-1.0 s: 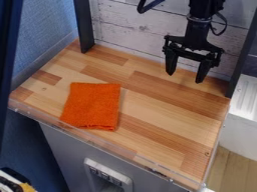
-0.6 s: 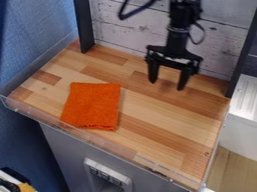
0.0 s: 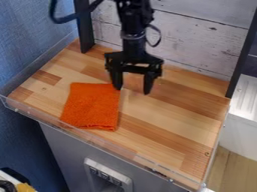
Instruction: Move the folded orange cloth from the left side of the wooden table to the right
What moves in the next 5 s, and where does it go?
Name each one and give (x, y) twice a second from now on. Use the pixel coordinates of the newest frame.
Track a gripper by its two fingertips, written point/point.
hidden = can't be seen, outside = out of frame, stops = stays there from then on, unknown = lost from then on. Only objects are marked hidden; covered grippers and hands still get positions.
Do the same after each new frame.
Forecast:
folded orange cloth: (92, 106) (92, 106) (92, 106) (92, 105) (93, 105) (93, 105) (107, 110) (124, 118) (142, 125) stops
black robot gripper: (118, 89)/(146, 94) (98, 94)/(127, 98) (81, 96)/(110, 98) (85, 99)/(106, 101) (89, 103)/(103, 104) (93, 107)/(99, 107) (108, 113)/(112, 114) (125, 121)/(130, 121) (143, 128)/(148, 129) (129, 102)/(153, 110) (116, 77)/(146, 85)

